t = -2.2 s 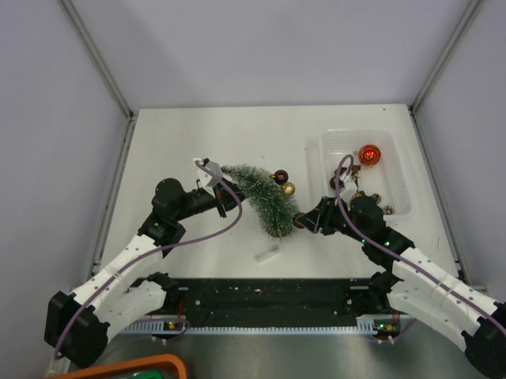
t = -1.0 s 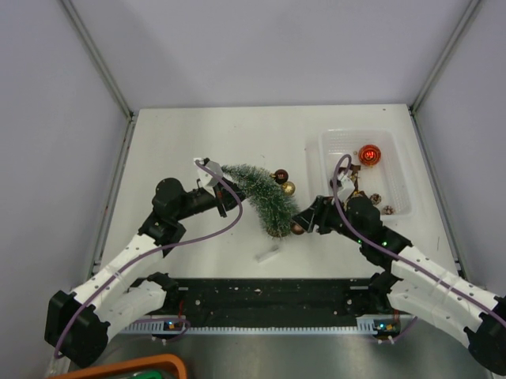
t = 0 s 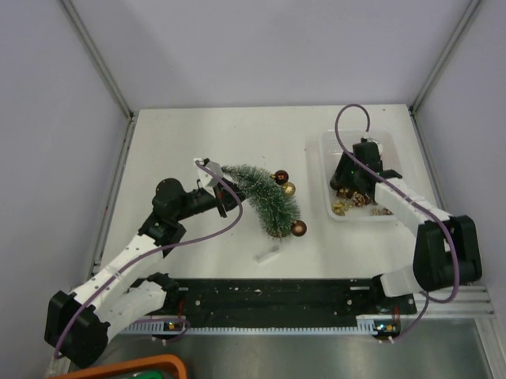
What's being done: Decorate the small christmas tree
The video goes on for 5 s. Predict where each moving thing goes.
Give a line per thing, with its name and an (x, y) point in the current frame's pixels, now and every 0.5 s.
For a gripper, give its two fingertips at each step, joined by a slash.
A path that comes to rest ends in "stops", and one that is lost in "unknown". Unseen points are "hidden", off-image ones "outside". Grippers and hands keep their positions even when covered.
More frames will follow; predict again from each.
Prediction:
brown ribbon ornament with gold berries: (345, 182) (345, 182) (344, 181) (344, 181) (344, 180) (353, 172) (349, 155) (320, 142) (276, 174) (269, 188) (271, 187)
robot's right gripper: (335, 177)/(350, 183) (331, 181)/(344, 186) (334, 178)/(339, 180) (340, 167)/(347, 169) (344, 183)/(354, 187) (356, 168)/(356, 168) (359, 134)/(359, 134) (319, 128)/(319, 128) (277, 163)/(277, 163) (258, 178)/(258, 178) (253, 176)/(258, 170)

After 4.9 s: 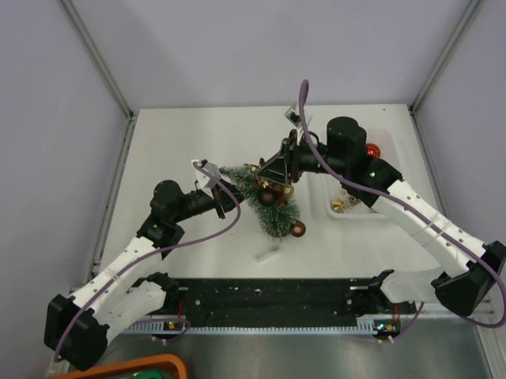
small frosted green Christmas tree: (265, 197) (265, 197) (265, 197) (265, 197) (266, 197) (270, 194) (270, 194) (271, 195) (272, 194) (275, 194) (275, 191)
brown ribbon ornament with gold berries: (271, 186) (271, 189) (274, 191) (274, 190) (276, 190) (284, 185) (286, 187) (287, 189) (289, 188) (293, 183) (293, 179)
robot's left gripper: (252, 192)/(253, 192) (253, 192)/(253, 192) (253, 192)/(253, 192) (253, 192)/(253, 192) (254, 192)/(254, 192) (260, 184)/(261, 184) (264, 184)/(264, 184) (264, 185)/(264, 186) (266, 185)/(266, 185) (266, 183)/(266, 183) (258, 176)/(263, 189)
robot's right gripper: (257, 173)/(260, 168) (253, 183)/(264, 170) (267, 187)/(279, 171) (302, 142)/(324, 134) (359, 144)/(381, 152) (369, 144)/(390, 154) (328, 78)/(345, 76) (273, 113)/(273, 92) (250, 159)/(247, 136) (240, 167)/(240, 162) (243, 159)/(243, 159)

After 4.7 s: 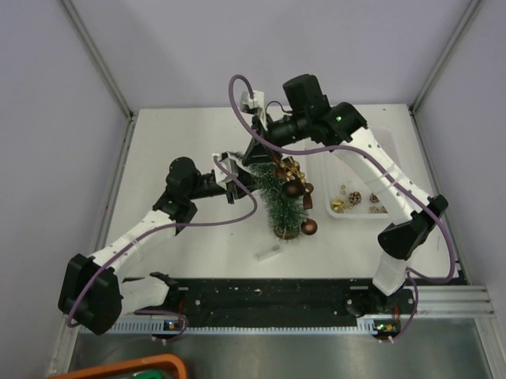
small frosted green Christmas tree: (276, 193) (275, 190) (271, 185) (273, 196) (269, 198) (265, 200) stops
small bronze bauble: (309, 227) (302, 228) (288, 227) (290, 240) (288, 244) stops
brown ribbon ornament with gold berries: (294, 181) (292, 178) (292, 181) (292, 193) (286, 196) (281, 196) stops
large red bauble with gold swirls: hidden hidden hidden hidden hidden (368, 154) (368, 154) (371, 152) (368, 152) (362, 153) (340, 133)
small clear battery box: (268, 253) (267, 251) (262, 247) (257, 255) (255, 257) stops
robot's left gripper: (265, 180)/(266, 184) (255, 177)/(261, 191) (261, 179)/(267, 192) (265, 191)/(265, 191) (262, 195)/(262, 195) (258, 197)/(258, 197) stops
robot's right gripper: (242, 163)/(242, 162) (243, 153)/(243, 153) (248, 145)/(248, 145) (251, 154)/(251, 154) (250, 157)/(260, 142) (311, 99)/(333, 95) (360, 138)/(382, 150) (376, 149)/(396, 165) (368, 142)/(385, 158) (356, 147)/(371, 159) (336, 130)/(353, 140)

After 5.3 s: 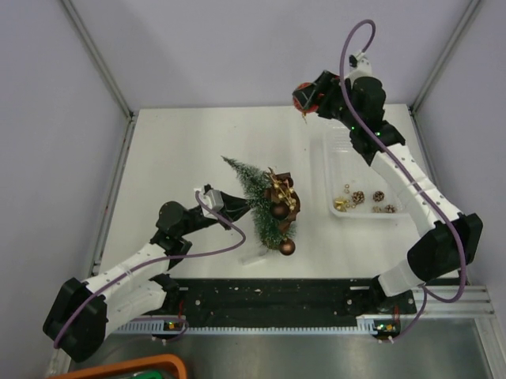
large red bauble with gold swirls: (306, 98) (268, 92) (239, 104) (224, 120) (215, 131) (213, 139) (216, 141) (219, 139) (229, 136) (242, 141) (257, 140)
robot's right gripper: (296, 93)/(314, 98) (257, 90)/(272, 91) (228, 104)/(237, 99) (211, 126)/(217, 117) (208, 134)/(213, 124) (203, 147)/(206, 135) (207, 147)/(212, 136) (210, 143)/(217, 133) (217, 138)/(226, 131) (234, 143)/(242, 135) (247, 141)/(257, 135)

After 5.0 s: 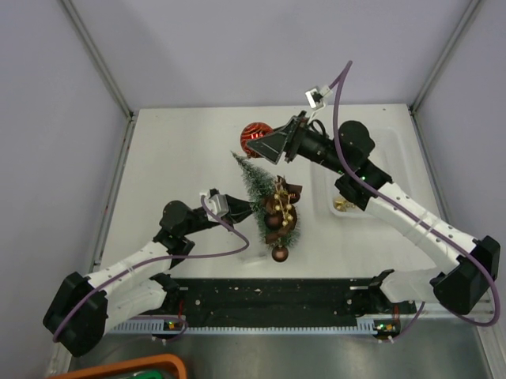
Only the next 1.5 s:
small bronze bauble: (280, 253) (287, 251) (289, 251) (293, 249)
large red bauble with gold swirls: (258, 140) (258, 152) (242, 164) (230, 174)
robot's right gripper: (247, 142)/(258, 135) (255, 140)/(267, 134) (287, 138)/(306, 135) (305, 161)/(331, 164)

